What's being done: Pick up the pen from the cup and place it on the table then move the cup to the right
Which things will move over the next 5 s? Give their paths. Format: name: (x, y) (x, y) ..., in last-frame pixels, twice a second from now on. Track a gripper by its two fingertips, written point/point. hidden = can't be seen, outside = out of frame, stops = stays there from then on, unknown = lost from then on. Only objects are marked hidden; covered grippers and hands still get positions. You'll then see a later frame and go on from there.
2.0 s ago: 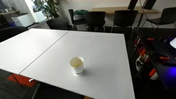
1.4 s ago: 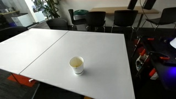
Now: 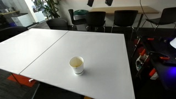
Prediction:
gripper: (89, 5)/(106, 5) (81, 19)/(94, 22) (80, 20)/(93, 23) (77, 26)/(92, 29) (75, 34)/(91, 37) (71, 40)/(85, 44) (72, 46)/(85, 50) (72, 46)/(85, 49) (73, 48)/(86, 50) (71, 54)/(83, 55) (72, 58)/(79, 58)

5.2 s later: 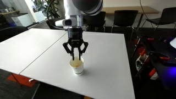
yellow pen: (77, 67) (77, 67) (77, 66) (77, 66) (77, 66) (77, 66) (76, 66) (74, 64) (71, 57) (67, 50) (66, 46)
gripper: (74, 60)/(79, 59) (76, 63)/(82, 63) (75, 63)/(81, 63) (73, 63)/(78, 63) (73, 65)/(79, 64) (75, 66)/(80, 66) (76, 66)/(78, 66) (73, 64)/(74, 64) (69, 57)/(71, 57) (65, 49)/(67, 49) (64, 40)/(66, 41)

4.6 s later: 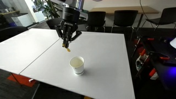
yellow pen: (66, 48) (66, 46) (66, 43) (67, 53) (67, 59) (66, 59) stops
gripper: (64, 47)/(66, 47) (65, 39)/(66, 40) (63, 43)/(65, 44) (63, 47)/(64, 48) (60, 47)/(66, 51) (58, 45)/(65, 51) (59, 45)/(67, 52) (65, 48)/(74, 54) (69, 50)/(78, 56) (69, 54)/(79, 60) (72, 60)/(79, 64)

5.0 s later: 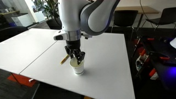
white paper cup: (77, 65) (79, 65) (73, 58) (72, 50) (74, 43) (78, 37) (81, 33) (83, 34) (82, 37) (82, 40) (82, 40)
gripper: (72, 60)/(79, 64) (74, 62)/(75, 62) (69, 55)/(69, 55) (69, 45)/(70, 45) (74, 38)/(74, 38) (78, 33)/(78, 33) (83, 29)/(83, 29) (85, 31)/(84, 31) (84, 34)/(84, 34) (84, 36)/(83, 36) (84, 33)/(81, 35)

